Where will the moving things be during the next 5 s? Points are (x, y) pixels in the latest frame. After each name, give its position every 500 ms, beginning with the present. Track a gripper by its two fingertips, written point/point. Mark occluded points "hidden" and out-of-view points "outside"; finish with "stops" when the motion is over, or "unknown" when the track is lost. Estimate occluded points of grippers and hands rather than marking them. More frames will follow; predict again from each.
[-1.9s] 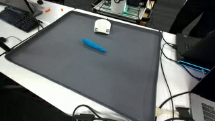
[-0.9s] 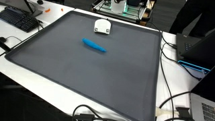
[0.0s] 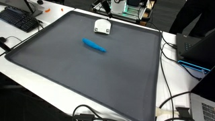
white dough cutter: (102, 26) (102, 26) (102, 26) (102, 26) (102, 26) (102, 26) (101, 26) (102, 26) (103, 21) (106, 15) (108, 19)
gripper: (108, 14)/(111, 18) (108, 14)/(109, 19) (106, 18)/(107, 23) (104, 20)/(106, 25) (102, 22)/(103, 27) (102, 25)/(103, 29) (102, 27)/(102, 28) (102, 27)/(102, 27) (104, 22)/(104, 22) (107, 17)/(107, 17) (109, 21)/(109, 21)

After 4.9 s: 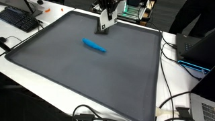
white dough cutter: (108, 18) (107, 23) (108, 26) (105, 33) (101, 41) (99, 48) (99, 49) (99, 49) (99, 48) (97, 45) (96, 43)
gripper: (109, 20)/(110, 20) (107, 24)/(108, 24) (108, 25)/(109, 25) (106, 32)/(107, 32) (101, 41)/(102, 41) (100, 46)/(101, 47) (99, 48)/(100, 48) (100, 47)/(101, 48) (102, 47)/(103, 47) (107, 47)/(108, 47) (100, 42)/(101, 42)

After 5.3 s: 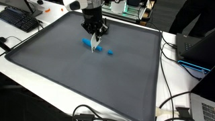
white dough cutter: (96, 42) (96, 43) (96, 44) (97, 45) (98, 46) (98, 45) (98, 43) (95, 43) (92, 42) stops
gripper: (96, 40)/(97, 40) (96, 41)/(96, 41) (97, 43)/(97, 43) (97, 44)/(98, 44) (99, 45)/(100, 45) (102, 45)/(103, 45) (99, 42)/(100, 42) (93, 39)/(94, 40) (92, 40)/(92, 40) (93, 41)/(93, 41) (94, 42)/(94, 42)

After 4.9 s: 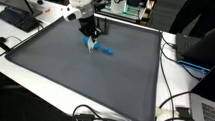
white dough cutter: (92, 43) (94, 44) (94, 43) (93, 42) (90, 41) (87, 39) (86, 39) (87, 40) (89, 41) (90, 41) (90, 38)
gripper: (93, 42)/(94, 42) (96, 43)/(96, 43) (96, 42)/(97, 43) (93, 40)/(94, 40) (88, 38)/(88, 38) (86, 38)/(87, 38) (87, 39)/(87, 39) (88, 39)/(89, 40) (89, 40)/(90, 40) (91, 40)/(91, 40) (90, 39)/(90, 39)

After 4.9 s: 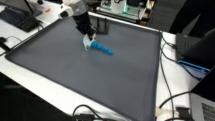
white dough cutter: (90, 41) (91, 32) (96, 25) (100, 21) (101, 22) (101, 23) (100, 24) (100, 25) stops
gripper: (90, 40)/(91, 40) (91, 33)/(91, 33) (98, 25)/(98, 26) (101, 21)/(101, 22) (102, 23)/(102, 23) (102, 24)/(102, 25) (101, 26)/(101, 26) (101, 27)/(101, 27) stops

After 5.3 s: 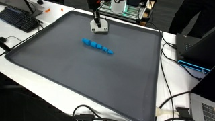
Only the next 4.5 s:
gripper: (100, 27)/(100, 27) (101, 28)/(101, 28) (101, 28)/(101, 28) (101, 28)/(101, 28) (102, 27)/(102, 30) (99, 22)/(100, 28) (98, 19)/(100, 25) (94, 12)/(99, 18) (90, 7)/(99, 11) (88, 5)/(102, 8)

